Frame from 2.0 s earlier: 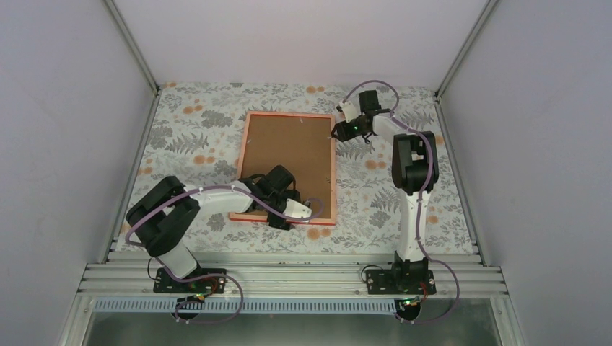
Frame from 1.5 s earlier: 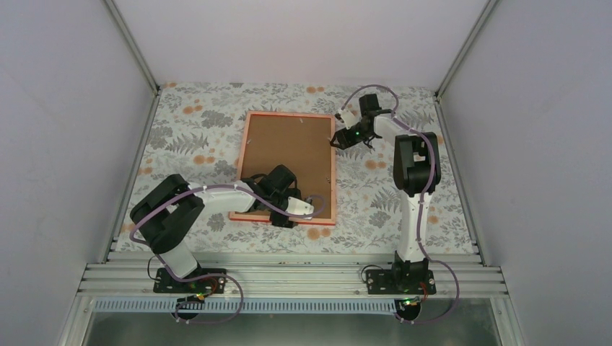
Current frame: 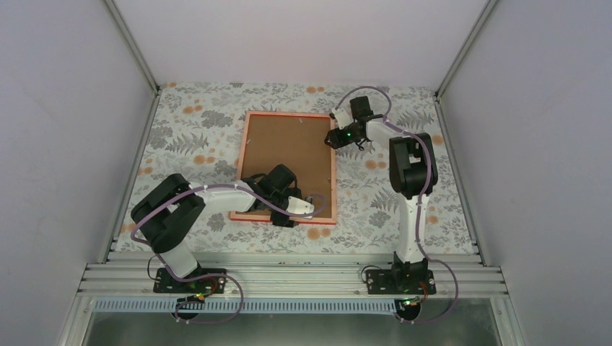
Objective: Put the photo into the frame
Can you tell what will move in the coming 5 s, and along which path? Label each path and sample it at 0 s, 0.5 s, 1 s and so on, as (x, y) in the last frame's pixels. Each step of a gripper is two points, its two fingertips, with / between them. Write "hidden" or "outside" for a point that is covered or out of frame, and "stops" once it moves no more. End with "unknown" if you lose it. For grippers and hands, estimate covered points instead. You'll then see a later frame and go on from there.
robot's left gripper: (301, 202)/(297, 223) (284, 183)/(282, 207) (280, 195)/(279, 218) (276, 194)/(279, 216) (276, 196)/(281, 218) (274, 195)/(279, 216) (268, 192)/(274, 212) (280, 192)/(286, 212) (267, 186)/(273, 204) (283, 194)/(287, 214) (282, 197)/(286, 216)
robot's right gripper: (326, 142)/(336, 138) (326, 139)/(335, 133) (318, 188)/(323, 183) (317, 220)/(319, 205) (315, 229)/(315, 215) (316, 222)/(315, 217) (317, 221)/(317, 217) stops

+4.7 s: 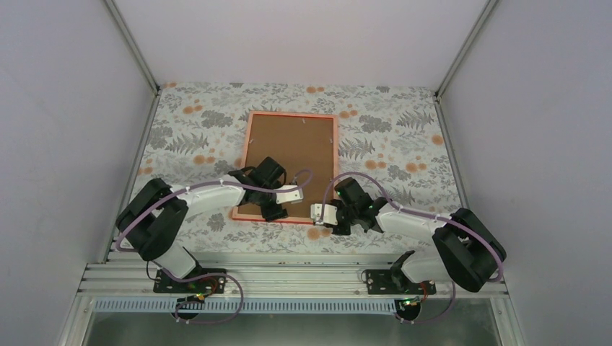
robot's left gripper: (282, 197)/(286, 216) (278, 195)/(281, 214) (269, 184)/(273, 209) (249, 143)/(268, 166) (228, 133)/(251, 142) (229, 154)/(249, 164) (233, 170)/(252, 180) (235, 175)/(251, 185) (235, 178)/(244, 186) (232, 147)/(246, 157) (238, 130)/(252, 138)
robot's right gripper: (320, 224)/(320, 220) (320, 224)/(320, 220) (321, 227)/(321, 220) (301, 203)/(306, 178) (276, 168)/(284, 147) (276, 179)/(283, 160) (262, 197)/(265, 179) (262, 197)/(266, 179) (262, 197)/(266, 180) (263, 196)/(266, 179) (263, 165)/(270, 149)

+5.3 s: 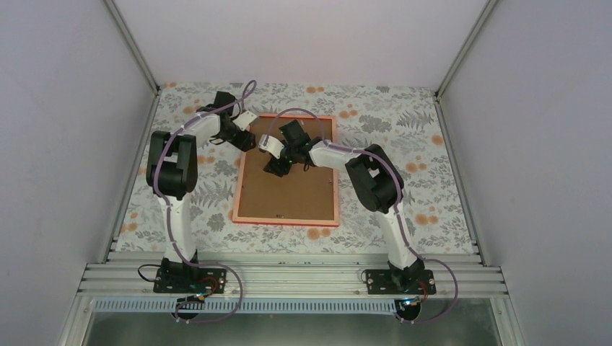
red picture frame with brown backing: (290, 167) (290, 172) (290, 176) stops
robot's left gripper: (243, 139)/(255, 146) (243, 140)/(249, 144) (241, 138)/(252, 147) (249, 144)/(258, 158) (275, 104)/(282, 124) (297, 115)/(302, 134) (303, 116)/(307, 136) (308, 121)/(310, 139) (306, 122)/(307, 138) (308, 125)/(309, 132) (306, 121)/(309, 131)
robot's right gripper: (265, 170)/(272, 156) (266, 172)/(273, 158) (270, 185)/(275, 170) (272, 189)/(276, 174) (276, 197)/(279, 184) (307, 161)/(313, 155) (318, 148)/(319, 147) (320, 153)/(320, 153) (319, 153)/(320, 153) (319, 152)/(320, 152) (321, 138)/(335, 135)

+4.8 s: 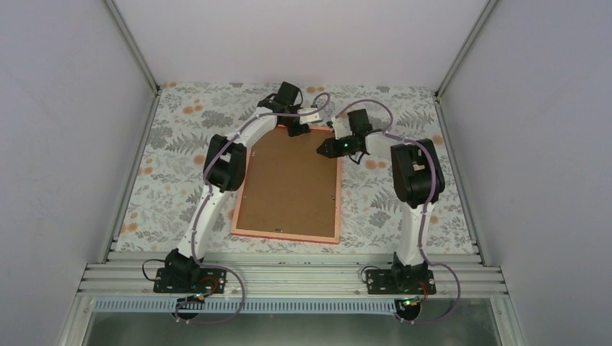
red picture frame with brown backing: (291, 180) (291, 180) (291, 180) (296, 181) (300, 183) (300, 183) (300, 183) (298, 179) (295, 170) (292, 157) (292, 157)
robot's left gripper: (307, 123)/(309, 132) (301, 124)/(305, 135) (296, 149)/(300, 160) (298, 147)/(302, 159) (298, 147)/(302, 158) (298, 147)/(302, 158) (299, 147)/(303, 158) (299, 146)/(303, 157) (293, 139)/(298, 152) (286, 190)/(289, 211) (287, 199)/(286, 220)
robot's right gripper: (318, 150)/(323, 150) (333, 138)/(351, 136) (332, 156)/(348, 154) (335, 155)/(344, 154) (337, 148)/(342, 148) (338, 167)/(355, 160) (343, 193)/(355, 186) (350, 187)/(352, 186) (342, 171)/(344, 170) (339, 160)/(341, 160) (326, 156)/(336, 152)

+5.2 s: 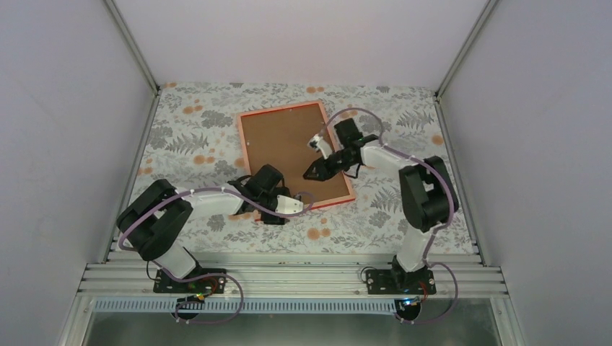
robot's left gripper: (291, 200)/(288, 220) (299, 200)/(296, 218) (298, 202)/(297, 217) (298, 206)/(297, 214) (295, 205)/(295, 214) (269, 154)/(276, 172) (284, 194)/(284, 214) (294, 207)/(294, 218) (292, 206)/(293, 217) (294, 207)/(294, 215) (289, 215)/(290, 219)
robot's right gripper: (304, 176)/(308, 174) (300, 195)/(303, 194) (301, 195)/(304, 193) (301, 195)/(304, 194) (302, 195)/(305, 194) (311, 160)/(321, 151) (339, 133)/(359, 121) (355, 153)/(373, 150) (356, 157)/(372, 159) (358, 157)/(373, 160) (355, 165)/(366, 177)

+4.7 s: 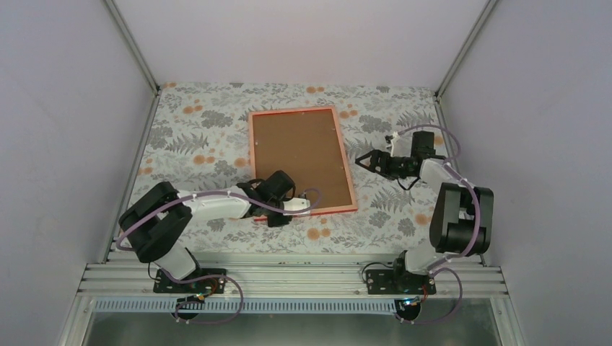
red picture frame with brown backing: (298, 161) (301, 167) (304, 171) (309, 170) (322, 149) (336, 108) (331, 109) (317, 129) (305, 156) (304, 165) (303, 168)
robot's left gripper: (291, 212)/(292, 216) (290, 218)/(290, 222) (290, 223)/(290, 227) (289, 222)/(289, 226) (279, 150)/(286, 181) (237, 109)/(259, 130) (199, 104)/(226, 113) (189, 105)/(216, 110) (187, 105)/(215, 109) (190, 111)/(216, 115) (196, 121)/(221, 131)
robot's right gripper: (357, 160)/(370, 167) (352, 166)/(358, 180) (343, 164)/(345, 176) (343, 167)/(344, 170) (353, 139)/(355, 142) (371, 101)/(375, 100) (369, 80)/(374, 76) (303, 147)/(304, 141) (299, 185)/(300, 169) (294, 210)/(295, 186) (285, 191)/(289, 161)

